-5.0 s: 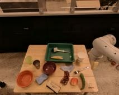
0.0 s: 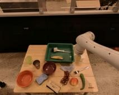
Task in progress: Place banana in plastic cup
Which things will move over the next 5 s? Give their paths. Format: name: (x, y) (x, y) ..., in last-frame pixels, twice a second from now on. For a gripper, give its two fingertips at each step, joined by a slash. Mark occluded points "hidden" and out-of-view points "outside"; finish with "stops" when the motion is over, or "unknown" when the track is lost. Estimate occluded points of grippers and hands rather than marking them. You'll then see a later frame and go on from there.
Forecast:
robot's right gripper: (77, 63)/(74, 51) (75, 61)/(73, 49) (74, 59)/(72, 48) (73, 59)/(71, 48) (71, 58)/(70, 47) (71, 58)/(70, 47) (69, 57)/(69, 47) (69, 57)/(68, 47) (68, 58)/(67, 47) (67, 57)/(66, 47) (66, 58)/(65, 48)

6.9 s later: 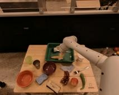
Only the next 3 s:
robot's right gripper: (59, 60)/(56, 49) (58, 60)/(56, 50) (57, 60)/(55, 50) (57, 61)/(54, 51) (56, 62)/(53, 52) (56, 62)/(53, 53) (56, 62)/(52, 54)

